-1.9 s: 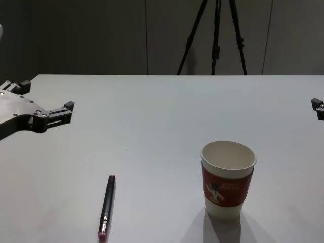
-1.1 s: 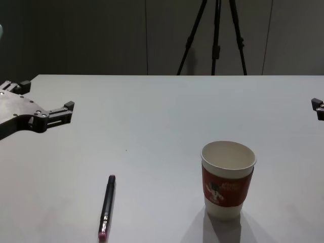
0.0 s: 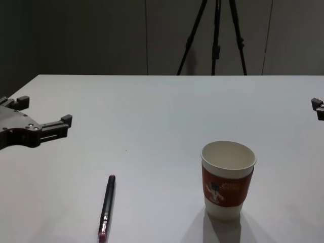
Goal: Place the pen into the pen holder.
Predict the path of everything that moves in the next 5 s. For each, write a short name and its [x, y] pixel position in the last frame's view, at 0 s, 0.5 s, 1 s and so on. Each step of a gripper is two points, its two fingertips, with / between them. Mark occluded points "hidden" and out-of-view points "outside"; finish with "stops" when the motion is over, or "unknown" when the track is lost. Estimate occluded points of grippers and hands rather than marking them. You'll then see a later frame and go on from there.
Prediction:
left gripper: [26, 102]/[69, 120] [15, 107]/[58, 125] [16, 112]/[59, 130] [29, 125]/[71, 141] [42, 137]/[82, 151] [51, 150]/[91, 162] [58, 158]/[98, 169] [66, 165]/[105, 174] [74, 170]/[113, 179] [81, 176]/[121, 184] [86, 181]/[126, 190]

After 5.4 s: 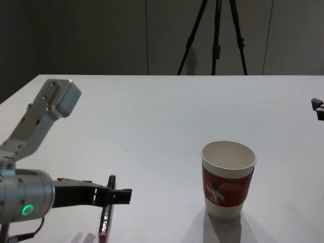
left gripper: [89, 186]/[129, 196] [88, 193]/[129, 203] [88, 199]/[128, 208] [87, 203]/[128, 212] [86, 208]/[128, 216] [85, 211]/[127, 220] [85, 214]/[126, 222] [85, 214]/[126, 223] [86, 214]/[125, 223] stops

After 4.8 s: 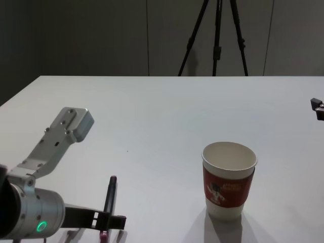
black pen with pink ends: [107, 208] [107, 208] [107, 208] [107, 208] [107, 207] [107, 199] [102, 170] [99, 138] [91, 119] [83, 99] [66, 90]
left gripper: [87, 215]/[123, 223] [89, 215]/[122, 222] [91, 215]/[121, 221] [93, 216]/[117, 221] [96, 216]/[111, 220] [95, 208]/[103, 213] [87, 181]/[96, 187] [82, 152]/[92, 157] [73, 134]/[84, 138] [63, 117]/[74, 121] [45, 109]/[57, 114]

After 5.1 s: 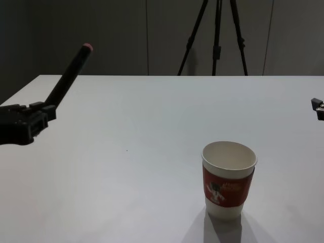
black pen with pink ends: [62, 89] [86, 76] [122, 60] [153, 49] [183, 43] [217, 42] [245, 39] [252, 42] [259, 45] [264, 48] [264, 48]
left gripper: [41, 107]/[53, 112] [65, 96]/[76, 101] [99, 83]/[110, 88] [129, 73]/[141, 79] [158, 69]/[169, 75] [191, 66]/[203, 73] [217, 63]/[230, 70] [225, 65]/[237, 73] [232, 67]/[244, 75] [238, 69]/[250, 77] [237, 69]/[249, 77]

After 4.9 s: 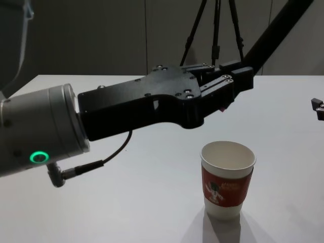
right gripper: [315, 104]/[323, 86] [314, 104]/[323, 86] [313, 104]/[323, 85] [313, 105]/[323, 84] [315, 104]/[323, 82] [316, 101]/[323, 80] [317, 98]/[322, 77] [318, 95]/[321, 74] [315, 87]/[315, 70] [310, 79]/[306, 66] [296, 72]/[293, 61]

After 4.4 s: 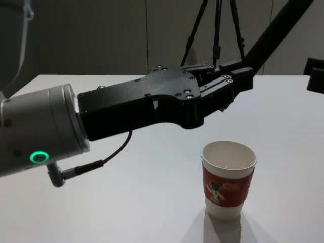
right gripper: [312, 80]/[309, 67] [298, 73]/[296, 62] [285, 66]/[282, 58] [267, 66]/[269, 57] [249, 65]/[255, 57] [241, 66]/[248, 57] [235, 67]/[243, 58] [235, 64]/[242, 56] [236, 60]/[242, 54] [238, 57]/[242, 52] [240, 56]/[243, 52]

